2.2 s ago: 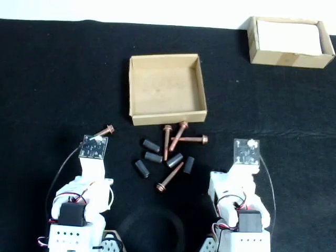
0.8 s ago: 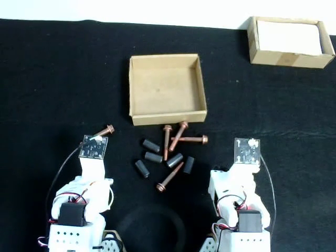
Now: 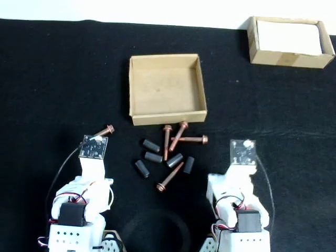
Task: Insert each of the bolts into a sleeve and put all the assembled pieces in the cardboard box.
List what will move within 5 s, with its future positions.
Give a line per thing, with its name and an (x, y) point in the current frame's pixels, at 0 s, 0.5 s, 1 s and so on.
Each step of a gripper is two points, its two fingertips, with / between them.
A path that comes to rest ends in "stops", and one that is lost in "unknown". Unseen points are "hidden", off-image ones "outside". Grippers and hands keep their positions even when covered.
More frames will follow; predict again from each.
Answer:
left gripper: (94, 176)/(101, 177) (94, 176)/(101, 177) (94, 176)/(101, 177) (94, 176)/(101, 177) (94, 176)/(101, 177) (94, 176)/(101, 177) (92, 173)/(99, 175) (85, 172)/(92, 175) (85, 173)/(94, 175) (94, 165)/(113, 167) (101, 165)/(135, 167)
right gripper: (225, 176)/(232, 176) (234, 174)/(241, 174) (243, 173)/(251, 173) (249, 171)/(257, 172) (240, 170)/(249, 172) (235, 170)/(244, 172) (235, 171)/(244, 174) (233, 172)/(242, 174) (228, 170)/(238, 171) (214, 166)/(226, 164) (193, 163)/(208, 160)

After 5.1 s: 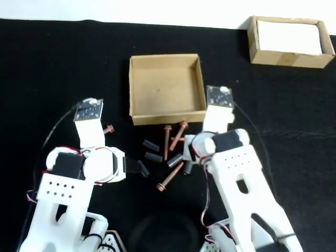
black sleeve: (189, 165) (189, 165) (189, 165) hidden hidden hidden (242, 155) (242, 155) (242, 153) (239, 153) (228, 157)
left gripper: (102, 165)/(140, 167) (103, 167)/(119, 167) (100, 170)/(109, 169) (98, 169)/(106, 169) (94, 165)/(104, 164) (91, 143)/(104, 146) (96, 128)/(108, 136) (97, 128)/(107, 137) (95, 130)/(102, 138) (92, 127)/(96, 133) (92, 129)/(99, 133)
right gripper: (189, 163)/(204, 159) (181, 163)/(198, 158) (181, 167)/(194, 164) (187, 160)/(197, 158) (197, 150)/(206, 148) (220, 149)/(231, 148) (232, 154)/(246, 156) (232, 153)/(246, 156) (232, 151)/(246, 155) (230, 151)/(243, 155) (221, 157)/(233, 157)

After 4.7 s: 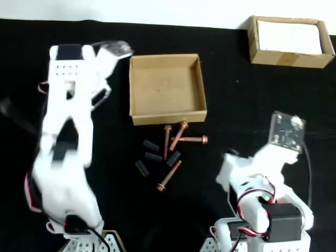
copper bolt: hidden (104, 144) (115, 127) (139, 102) (184, 95) (192, 104) (192, 110) (194, 120) (201, 137) (207, 133) (205, 97)
black sleeve: (234, 155) (224, 158) (210, 150) (197, 137) (195, 137) (196, 137) (196, 137) (197, 137) (201, 138) (207, 133) (205, 97)
left gripper: (86, 116)/(91, 121) (97, 137)/(105, 140) (111, 127)/(121, 129) (133, 100)/(145, 103) (179, 93)/(190, 97) (188, 102)/(198, 105) (187, 107)/(198, 111) (188, 118)/(199, 123) (189, 135)/(202, 144) (158, 144)/(173, 156) (80, 117)/(89, 120)
right gripper: (227, 154)/(239, 156) (217, 158)/(229, 158) (203, 151)/(216, 149) (189, 139)/(203, 136) (188, 138)/(202, 136) (189, 138)/(202, 135) (189, 138)/(203, 135) (191, 138)/(204, 135) (196, 139)/(209, 136) (200, 133)/(215, 131) (199, 97)/(211, 94)

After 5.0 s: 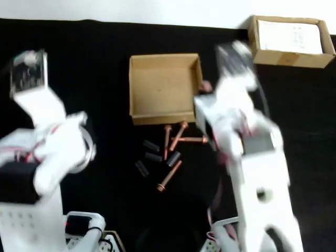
copper bolt: (205, 97) (189, 82) hidden hidden hidden hidden (163, 113) (163, 113) (163, 113) hidden (163, 113)
black sleeve: (205, 97) hidden hidden hidden hidden (164, 113) (164, 113) (164, 113) (164, 113) hidden (164, 113)
left gripper: (80, 117)/(89, 120) (77, 132)/(86, 132) (81, 133)/(88, 134) (82, 132)/(88, 134) (83, 136)/(89, 138) (83, 139)/(89, 140) (83, 139)/(89, 140) (83, 139)/(89, 140) (83, 139)/(89, 140) (84, 142)/(91, 143) (95, 157)/(103, 159)
right gripper: (199, 97)/(211, 94) (184, 84)/(193, 79) (171, 103)/(176, 96) (167, 112)/(175, 100) (153, 143)/(163, 132) (144, 169)/(156, 157) (139, 173)/(150, 163) (137, 172)/(147, 165) (139, 162)/(147, 156) (160, 139)/(169, 134) (227, 168)/(238, 165)

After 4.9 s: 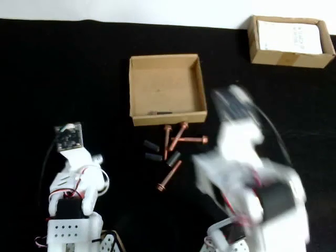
copper bolt: (169, 176) (169, 176) (169, 176) hidden (167, 173) (156, 163) (150, 157) stops
black sleeve: hidden hidden (312, 176) hidden hidden hidden (313, 170) (309, 160) (307, 156) stops
left gripper: (89, 155)/(96, 156) (123, 167)/(132, 172) (153, 177)/(164, 186) (166, 179)/(177, 189) (160, 173)/(170, 182) (148, 160)/(159, 166) (140, 155)/(151, 158) (135, 164)/(148, 161) (135, 157)/(149, 155) (135, 159)/(153, 162) (136, 157)/(150, 158)
right gripper: (216, 167)/(227, 163) (271, 171)/(281, 174) (312, 181)/(320, 189) (323, 193)/(329, 202) (325, 195)/(331, 203) (313, 180)/(322, 187) (305, 168)/(316, 175) (300, 158)/(312, 164) (298, 154)/(310, 160) stops

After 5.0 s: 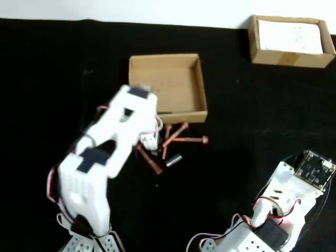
copper bolt: (148, 159) (143, 159) (138, 143) (124, 129) (133, 109) (180, 117) (208, 106) (212, 117) (211, 119) (211, 124) (211, 134)
black sleeve: (307, 155) (294, 150) (263, 154) (251, 148) (225, 142) (209, 142) stops
left gripper: (136, 156)/(150, 157) (138, 153)/(146, 153) (133, 137)/(142, 138) (120, 128)/(130, 131) (127, 107)/(139, 110) (176, 115)/(188, 118) (204, 102)/(216, 108) (208, 114)/(220, 120) (207, 116)/(219, 122) (206, 121)/(218, 127) (203, 134)/(215, 143)
right gripper: (298, 154)/(310, 160) (286, 149)/(298, 154) (254, 154)/(268, 156) (243, 148)/(257, 149) (216, 143)/(231, 143) (201, 144)/(216, 143) stops

